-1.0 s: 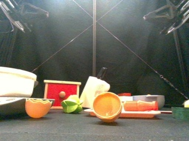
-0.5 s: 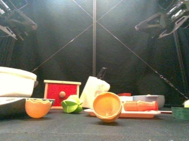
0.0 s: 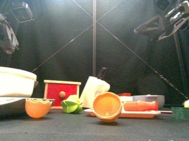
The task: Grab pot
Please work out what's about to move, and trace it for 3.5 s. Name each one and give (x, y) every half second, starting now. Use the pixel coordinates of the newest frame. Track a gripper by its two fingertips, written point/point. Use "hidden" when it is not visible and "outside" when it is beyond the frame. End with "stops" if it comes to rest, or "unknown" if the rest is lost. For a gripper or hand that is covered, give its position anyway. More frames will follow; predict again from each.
white pot with gray handles: (9, 83) (9, 83) (9, 83) (9, 83) (9, 83) (2, 82) (3, 82) (9, 82)
left gripper: (11, 53)/(8, 52) (11, 65)/(2, 57) (11, 72)/(1, 64) (17, 76)/(9, 74) (18, 80)/(12, 80) (15, 82)/(12, 82) (16, 82)/(13, 82) (23, 78)/(20, 79)
right gripper: (135, 32)/(134, 31) (134, 36)/(133, 34) (134, 38)/(133, 36) (134, 39)/(134, 38) (134, 42)/(134, 40) (134, 44)/(134, 42) (135, 45)/(134, 44) (135, 46)/(135, 44)

